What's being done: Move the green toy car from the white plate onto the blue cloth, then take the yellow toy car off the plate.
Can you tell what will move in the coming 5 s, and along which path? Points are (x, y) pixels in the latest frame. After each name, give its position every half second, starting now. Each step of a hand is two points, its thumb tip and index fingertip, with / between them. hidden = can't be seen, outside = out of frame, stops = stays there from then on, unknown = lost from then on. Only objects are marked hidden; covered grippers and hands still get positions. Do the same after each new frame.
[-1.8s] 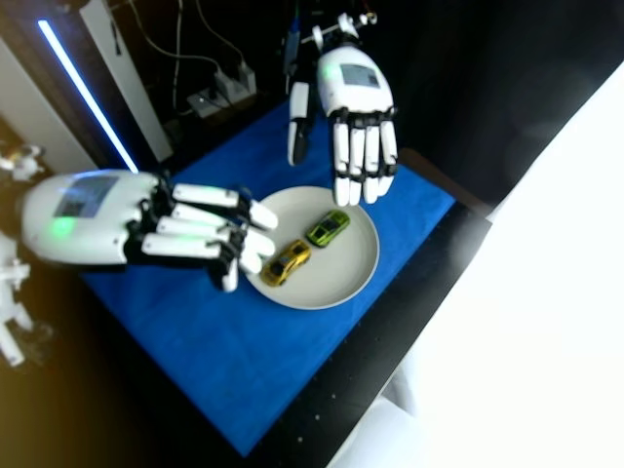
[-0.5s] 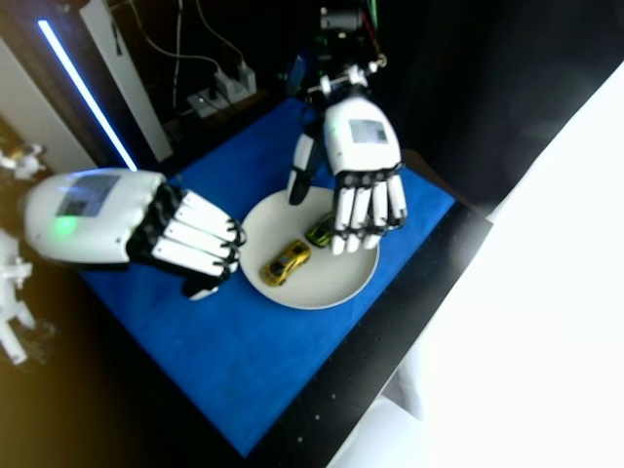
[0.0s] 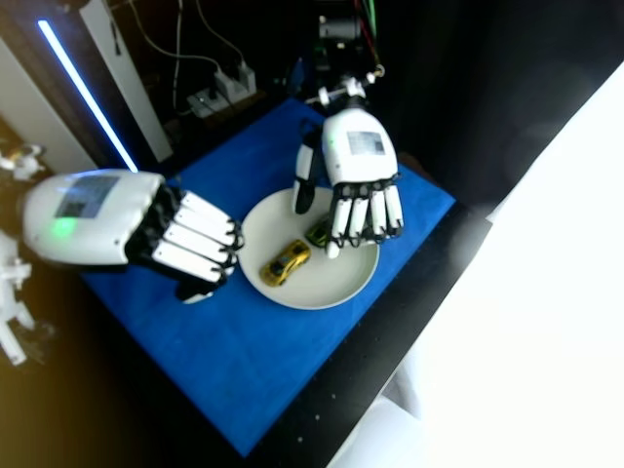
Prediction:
green toy car: (328, 228) (328, 228) (328, 228) (327, 228) (327, 222) (330, 208) (301, 176) (288, 153) (271, 157) (259, 172) (256, 175)
left robot hand: (203, 226)/(236, 241) (203, 227)/(235, 243) (203, 227)/(235, 244) (203, 227)/(235, 244) (202, 227)/(234, 244) (201, 228)/(230, 244) (201, 232)/(244, 257) (197, 236)/(235, 266) (196, 238)/(239, 267) (197, 239)/(243, 264) (224, 237)/(268, 258)
right robot hand: (300, 212)/(332, 255) (305, 216)/(334, 258) (308, 219)/(333, 257) (309, 221)/(331, 252) (312, 219)/(332, 242) (318, 210)/(331, 221) (294, 168)/(301, 173) (283, 143)/(289, 149) (265, 127)/(286, 148) (251, 118)/(294, 152) (260, 117)/(310, 149)

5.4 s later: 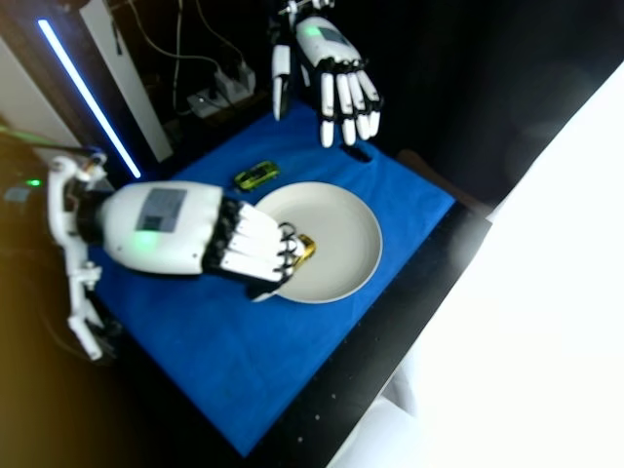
left robot hand: (259, 235)/(299, 251) (276, 235)/(314, 243) (279, 242)/(315, 250) (280, 244)/(314, 252) (281, 246)/(312, 255) (283, 248)/(312, 256) (285, 249)/(312, 256) (285, 250)/(311, 256) (286, 252)/(310, 256) (277, 244)/(303, 250) (251, 213)/(282, 224)
right robot hand: (279, 119)/(327, 145) (278, 120)/(320, 146) (277, 120)/(319, 146) (277, 120)/(319, 146) (278, 120)/(319, 145) (279, 120)/(319, 145) (280, 120)/(320, 145) (291, 123)/(315, 136) (299, 124)/(309, 125) stops

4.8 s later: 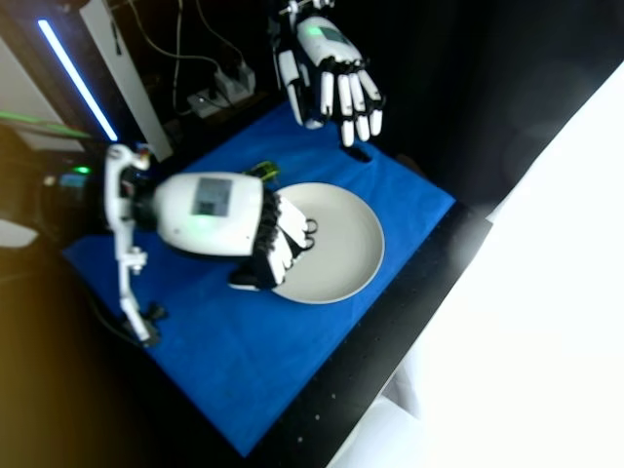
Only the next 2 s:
left robot hand: (263, 233)/(293, 240) (226, 195)/(259, 208) (174, 202)/(210, 210) (164, 201)/(203, 205) (155, 200)/(197, 201)

